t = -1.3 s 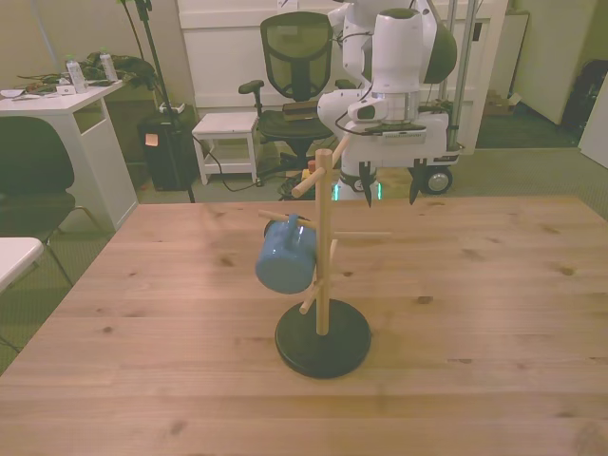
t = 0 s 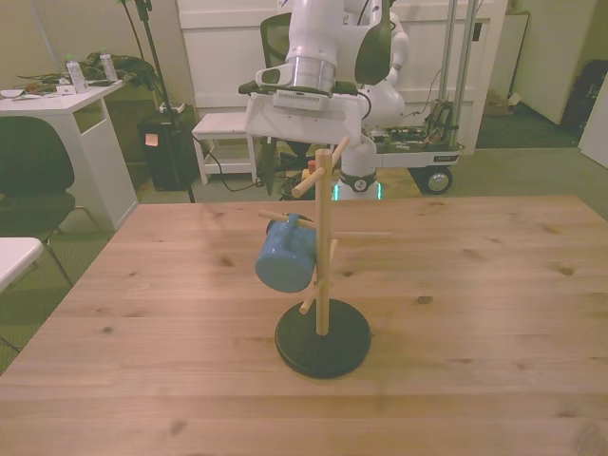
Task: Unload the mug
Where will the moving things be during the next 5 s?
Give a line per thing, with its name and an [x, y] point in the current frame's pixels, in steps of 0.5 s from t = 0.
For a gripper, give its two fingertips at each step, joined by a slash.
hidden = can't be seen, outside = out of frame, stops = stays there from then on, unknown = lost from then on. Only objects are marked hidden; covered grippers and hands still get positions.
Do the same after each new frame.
blue mug: [287, 255] [287, 255] [287, 255] [287, 255] [287, 254] [288, 254] [287, 253] [285, 252] [278, 251] [280, 246] [287, 233]
gripper: [276, 192]/[320, 198] [251, 196]/[296, 204] [239, 215]/[286, 223] [242, 232]/[291, 239] [231, 238]/[281, 246] [230, 244]/[281, 252] [228, 253]/[278, 261] [241, 254]/[271, 259] [253, 254]/[262, 255] [257, 249]/[257, 249] [264, 233]/[264, 233]

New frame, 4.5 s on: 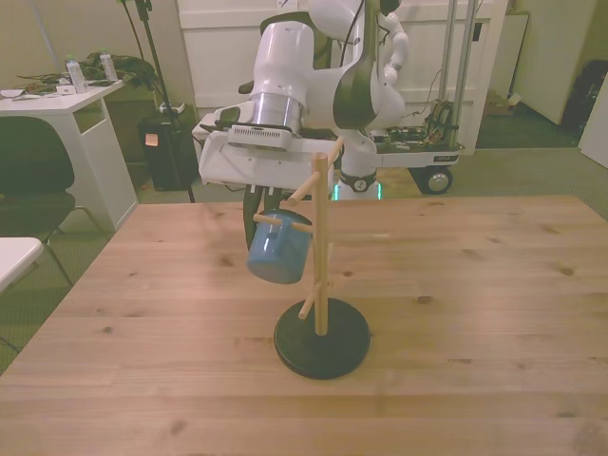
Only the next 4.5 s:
blue mug: [280, 246] [287, 233] [284, 220] [276, 210] [252, 211] [230, 204] [260, 219] [271, 231] stops
gripper: [257, 249]/[257, 249] [264, 233]/[264, 233] [266, 220]/[267, 220] [253, 210]/[253, 210] [228, 213]/[228, 213] [202, 203]/[202, 203] [248, 221]/[248, 221] [257, 232]/[257, 232] [258, 236]/[258, 236] [254, 223]/[264, 224]

